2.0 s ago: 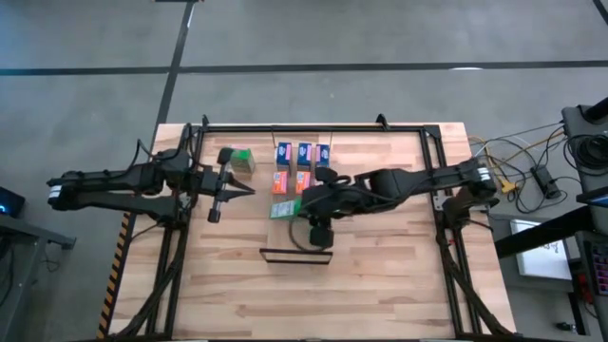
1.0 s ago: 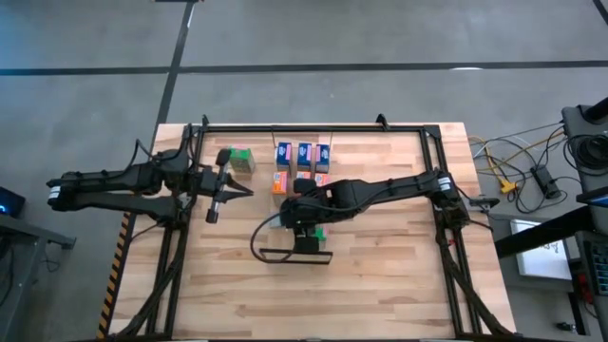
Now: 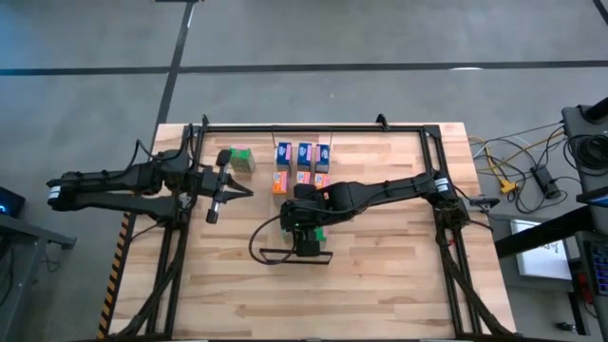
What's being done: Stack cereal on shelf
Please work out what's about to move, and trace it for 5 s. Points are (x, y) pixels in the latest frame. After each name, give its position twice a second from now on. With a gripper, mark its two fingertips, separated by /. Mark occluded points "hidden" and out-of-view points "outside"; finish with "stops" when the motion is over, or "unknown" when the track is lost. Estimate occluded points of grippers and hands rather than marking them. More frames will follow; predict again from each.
robot's left gripper: (253, 193)/(253, 193) (259, 203)/(259, 203) (267, 225)/(267, 225) (278, 225)/(278, 225) (284, 227)/(284, 227) (285, 223)/(285, 223) (284, 221)/(284, 221) (282, 230)/(282, 230) (286, 231)/(286, 231) stops
robot's right gripper: (293, 231)/(293, 218) (297, 225)/(296, 214) (310, 225)/(310, 225) (304, 223)/(304, 223) stops

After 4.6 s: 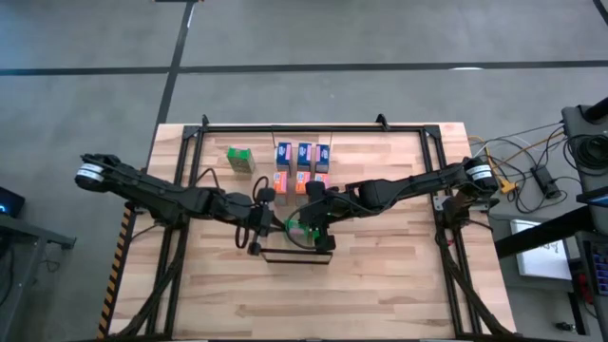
robot's left gripper: (289, 229)/(289, 229) (288, 226)/(288, 226) (288, 219)/(288, 219) (285, 226)/(285, 226) (284, 226)/(284, 226) (284, 226)/(284, 226) (285, 226)/(285, 226) (286, 226)/(286, 226) (286, 222)/(286, 222) (287, 214)/(287, 214) (283, 215)/(283, 215)

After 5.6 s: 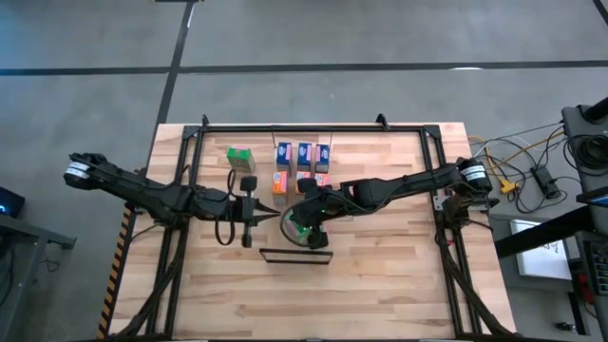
robot's left gripper: (280, 214)/(280, 214) (276, 210)/(276, 210) (266, 204)/(266, 204) (266, 204)/(266, 204) (266, 204)/(266, 204) (270, 219)/(270, 219) (282, 220)/(282, 220) (286, 217)/(286, 217) (286, 215)/(286, 215) (283, 212)/(283, 212) (277, 208)/(277, 208)
robot's right gripper: (290, 217)/(290, 217) (292, 218)/(292, 218) (293, 215)/(293, 215) (295, 215)/(295, 215) (287, 211)/(287, 211) (286, 214)/(286, 214) (290, 212)/(290, 212) (291, 211)/(291, 211) (293, 208)/(293, 208) (296, 209)/(296, 209) (300, 210)/(300, 210)

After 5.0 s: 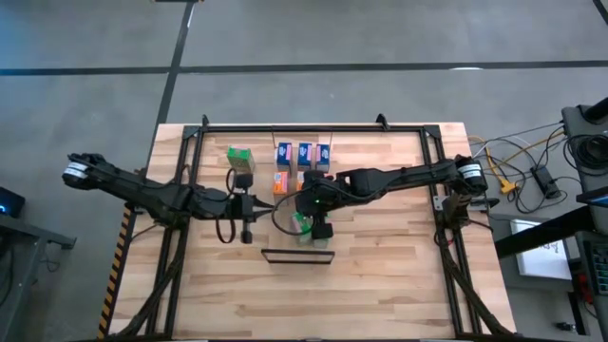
robot's left gripper: (277, 208)/(277, 208) (276, 208)/(276, 208) (277, 208)/(277, 208) (279, 216)/(279, 216) (282, 220)/(282, 220) (274, 207)/(274, 207) (272, 211)/(272, 211) (278, 212)/(278, 212) (282, 214)/(282, 214) (284, 216)/(284, 216) (288, 217)/(288, 217)
robot's right gripper: (300, 210)/(300, 210) (302, 213)/(302, 213) (301, 211)/(301, 211) (294, 209)/(294, 209) (307, 203)/(307, 203) (325, 197)/(325, 197) (336, 195)/(336, 195) stops

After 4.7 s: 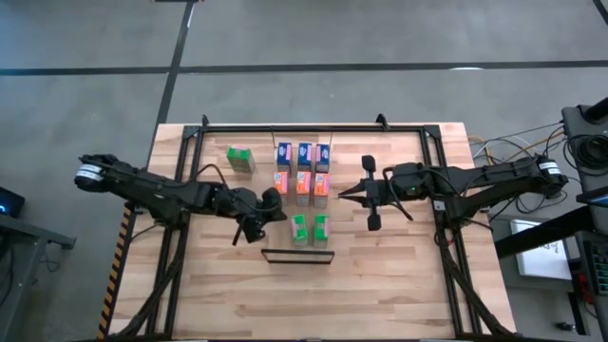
robot's left gripper: (286, 218)/(286, 218) (289, 217)/(289, 217) (291, 215)/(291, 215) (291, 214)/(291, 214) (287, 208)/(287, 208) (275, 198)/(275, 198) (272, 192)/(272, 192) stops
robot's right gripper: (338, 196)/(338, 196) (339, 196)/(339, 196) (339, 196)/(339, 196) (339, 197)/(339, 197) (338, 197)/(338, 197) (327, 204)/(327, 204) (324, 200)/(324, 200) (315, 200)/(315, 200) (315, 202)/(315, 202) (315, 207)/(315, 207) (315, 211)/(315, 211)

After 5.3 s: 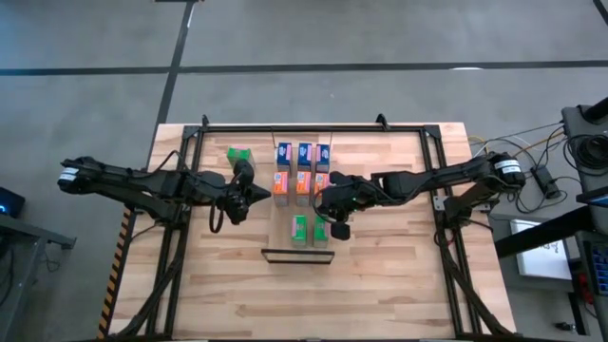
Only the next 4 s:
robot's left gripper: (270, 193)/(270, 193) (270, 193)/(270, 193) (270, 193)/(270, 193) (267, 179)/(267, 179) (260, 157)/(260, 157) (251, 151)/(251, 151) (244, 148)/(244, 148) (245, 144)/(246, 151) (245, 148)/(243, 162)
robot's right gripper: (315, 211)/(315, 211) (315, 213)/(315, 213) (315, 214)/(315, 214) (318, 209)/(318, 209) (330, 203)/(330, 203) (331, 203)/(331, 203) (331, 203)/(331, 203) (333, 203)/(333, 203) (341, 207)/(341, 207)

